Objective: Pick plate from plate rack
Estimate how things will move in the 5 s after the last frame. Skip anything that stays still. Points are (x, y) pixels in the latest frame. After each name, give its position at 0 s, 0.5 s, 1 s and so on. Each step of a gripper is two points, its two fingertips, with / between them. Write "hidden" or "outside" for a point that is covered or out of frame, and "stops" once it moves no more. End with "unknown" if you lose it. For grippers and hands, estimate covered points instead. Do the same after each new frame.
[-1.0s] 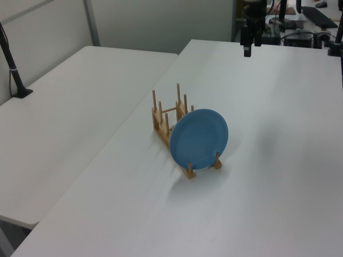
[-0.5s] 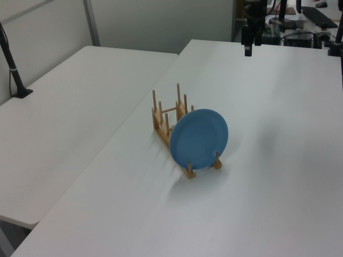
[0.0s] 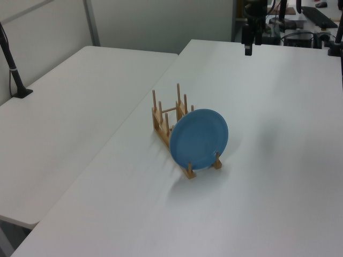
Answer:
blue plate: (199, 139) (199, 139) (199, 139) (199, 139) (199, 139) (199, 139) (200, 140) (200, 141) (195, 133) (188, 114) (204, 87)
gripper: (258, 46)/(249, 55) (252, 46)/(245, 56) (230, 53)/(229, 65) (214, 73)/(217, 88) (207, 94)/(210, 109) (204, 99)/(207, 113) (203, 110)/(205, 120) (202, 113)/(202, 115) (199, 105)/(200, 107) (197, 88)/(197, 89) (214, 66)/(214, 67)

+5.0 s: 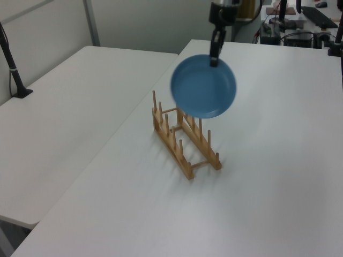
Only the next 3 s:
blue plate: (203, 86) (233, 95) (236, 108) (244, 113) (250, 113) stops
gripper: (213, 67)/(212, 67) (239, 77)/(239, 78) (241, 96)/(241, 97) (249, 99)/(249, 100) (255, 101)/(255, 102) (261, 91)/(258, 99) (257, 63)/(251, 75)

